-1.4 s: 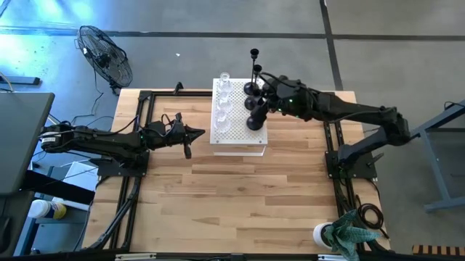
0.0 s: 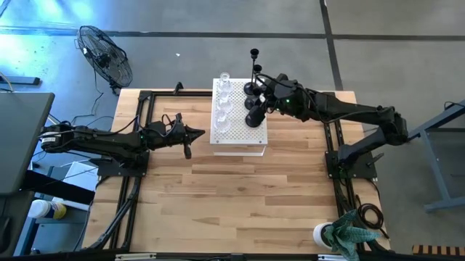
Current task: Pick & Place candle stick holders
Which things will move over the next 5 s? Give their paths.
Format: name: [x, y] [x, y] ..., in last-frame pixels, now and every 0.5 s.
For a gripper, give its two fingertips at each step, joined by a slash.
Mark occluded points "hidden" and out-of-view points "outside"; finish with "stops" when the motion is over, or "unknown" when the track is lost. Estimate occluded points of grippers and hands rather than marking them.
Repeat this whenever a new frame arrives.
robot's left gripper: [205, 131]/[205, 131] [205, 131]/[205, 131] [205, 133]/[205, 133] [195, 132]/[195, 132] [188, 129]/[188, 129] [183, 133]/[183, 133] stops
robot's right gripper: [248, 96]/[254, 89] [266, 95]/[273, 84] [282, 113]/[282, 113] [293, 127]/[293, 127] stops

